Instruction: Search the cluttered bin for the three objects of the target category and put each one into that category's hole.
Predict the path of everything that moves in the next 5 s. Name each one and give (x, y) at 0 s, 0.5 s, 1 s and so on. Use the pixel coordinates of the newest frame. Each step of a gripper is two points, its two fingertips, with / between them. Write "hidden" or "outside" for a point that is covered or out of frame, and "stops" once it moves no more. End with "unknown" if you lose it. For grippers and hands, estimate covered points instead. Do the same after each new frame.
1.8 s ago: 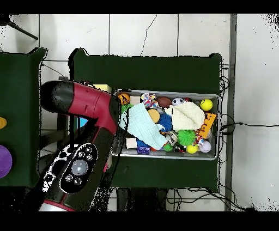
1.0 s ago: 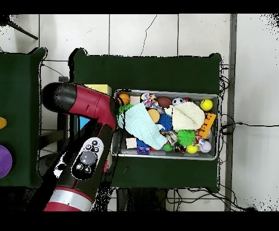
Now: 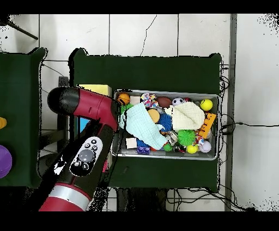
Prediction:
gripper: (98, 102)/(98, 102) (100, 95)/(100, 95) (99, 95)/(99, 95) (99, 96)/(99, 96) (100, 97)/(100, 97) (98, 97)/(98, 97) (99, 90)/(99, 90) (99, 79)/(99, 79) (111, 82)/(111, 82) (121, 84)/(121, 84) (144, 83)/(144, 83)

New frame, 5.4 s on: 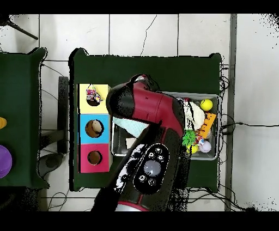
gripper: (154, 82)/(154, 82) (145, 82)/(146, 84) (137, 82)/(144, 89) (133, 85)/(140, 91) (141, 86)/(147, 93) (148, 86)/(154, 93) (148, 89)/(154, 95) (144, 93)/(150, 100) (143, 100)/(149, 106) (148, 100)/(149, 102) (151, 99)/(151, 99)

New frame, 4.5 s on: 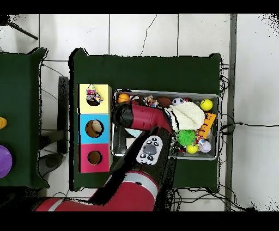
gripper: (147, 100)/(149, 103) (151, 99)/(151, 99) (150, 97)/(150, 97) (147, 90)/(147, 90) (147, 87)/(147, 87) (144, 85)/(150, 93) (144, 87)/(150, 94) (144, 90)/(149, 97) (144, 94)/(149, 101) (147, 97)/(153, 103) (149, 96)/(155, 103)

